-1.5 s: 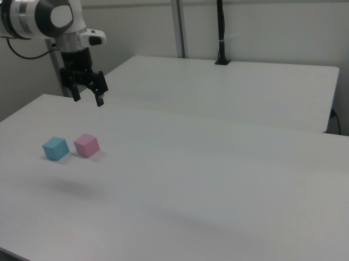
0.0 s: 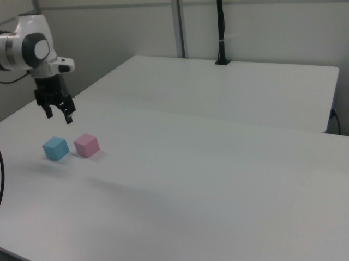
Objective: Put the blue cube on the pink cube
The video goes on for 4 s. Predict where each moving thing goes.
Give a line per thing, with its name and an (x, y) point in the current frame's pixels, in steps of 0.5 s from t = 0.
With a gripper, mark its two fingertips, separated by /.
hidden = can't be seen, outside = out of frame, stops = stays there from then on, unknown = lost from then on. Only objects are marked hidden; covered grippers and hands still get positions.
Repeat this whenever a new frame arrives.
blue cube: (56, 148) (56, 148) (56, 148) (57, 143) (59, 130) (69, 132) (78, 133) (83, 134) (83, 134)
gripper: (70, 123)/(53, 118) (58, 143)/(42, 138) (62, 153)/(47, 148) (58, 151)/(47, 148) (62, 133)/(52, 131) (83, 132)/(74, 130) (85, 133)/(71, 130) (86, 110)/(70, 106) (98, 96)/(77, 94)

